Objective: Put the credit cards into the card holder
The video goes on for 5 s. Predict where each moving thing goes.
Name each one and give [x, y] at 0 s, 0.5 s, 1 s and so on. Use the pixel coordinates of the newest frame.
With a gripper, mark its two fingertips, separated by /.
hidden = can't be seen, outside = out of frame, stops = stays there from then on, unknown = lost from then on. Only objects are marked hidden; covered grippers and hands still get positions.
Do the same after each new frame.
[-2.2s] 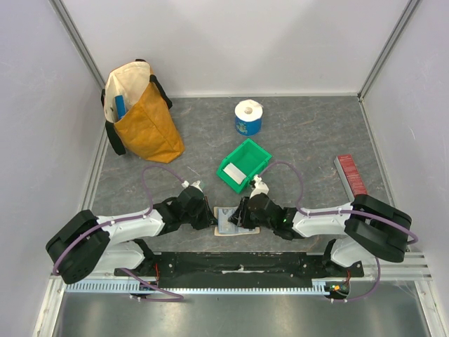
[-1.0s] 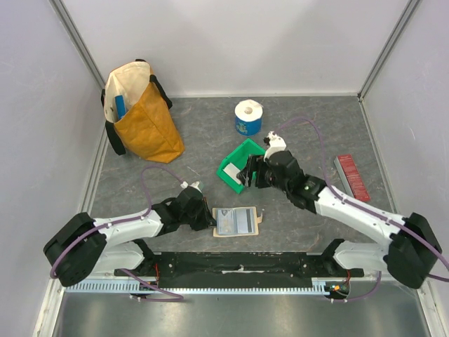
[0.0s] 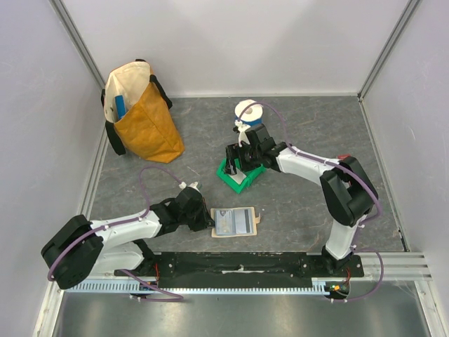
silver patterned credit card: [237, 173] [237, 173] [237, 173] [238, 172] [238, 171] [241, 170] [242, 168] [245, 159] [243, 177] [225, 212] [222, 211]
robot's right gripper: [226, 172]/[241, 167] [226, 175]/[240, 170] [227, 174]/[239, 170] [231, 171]/[239, 169] [235, 168]/[237, 167] [240, 165]/[240, 165] [241, 169]/[241, 168] [245, 160]/[245, 160] [248, 164]/[248, 164] [225, 213]/[225, 213] [223, 210]/[223, 210]

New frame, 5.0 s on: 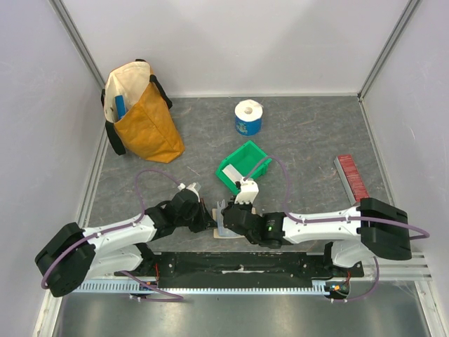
silver patterned credit card: [222, 211] [223, 211] hidden hidden [223, 212] [223, 212] hidden hidden hidden [245, 212] [243, 215]
robot's right gripper: [223, 210]/[223, 210] [223, 211]/[223, 211] [227, 210]/[227, 210] [225, 210]/[225, 210] [223, 211]/[223, 211] [222, 211]/[222, 211] [220, 213]/[220, 213] [224, 214]/[224, 214] [239, 211]/[239, 211] [241, 212]/[241, 212] [240, 219]/[240, 219]

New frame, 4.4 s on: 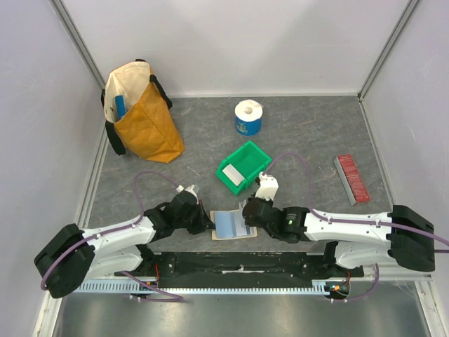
silver patterned credit card: [246, 211] [244, 214] [242, 218] [243, 221] [243, 223] [242, 223] [240, 223] [237, 224] [234, 224] [231, 225] [230, 225]
robot's right gripper: [245, 211]/[245, 211] [238, 219]/[238, 219] [240, 220]/[240, 220] [242, 221]/[242, 221] [241, 221]/[241, 221] [239, 221]/[239, 221] [237, 222]/[237, 222] [237, 223]/[240, 224] [235, 221]/[241, 223] [231, 223]/[235, 224] [231, 223]/[236, 223]

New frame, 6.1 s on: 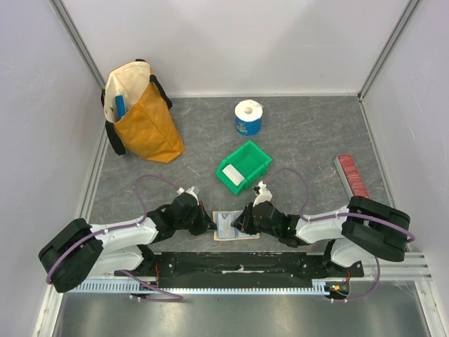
robot's right gripper: [232, 224]/[233, 224] [228, 208]/[243, 206] [220, 170]/[241, 162] [224, 171]/[242, 165] [224, 176]/[241, 170] [222, 177]/[238, 171] [223, 177]/[238, 171] [226, 173]/[236, 169] [229, 171]/[234, 170] [228, 169]/[240, 165] [225, 175]/[236, 171]

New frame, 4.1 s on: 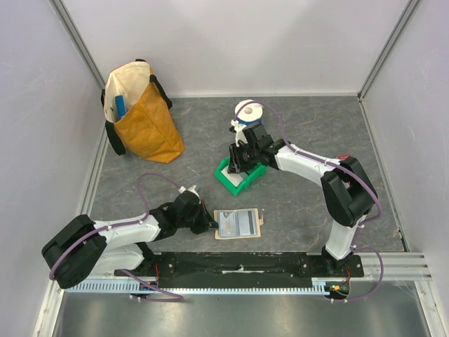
robot's right gripper: [230, 171]/[234, 169] [228, 168]/[240, 164] [225, 175]/[236, 171] [226, 176]/[233, 173] [230, 176]/[232, 175] [231, 175]/[232, 174] [236, 172]/[236, 172] [237, 175]/[238, 175] [240, 164]/[240, 164] [237, 191]/[237, 191] [225, 209]/[225, 209]

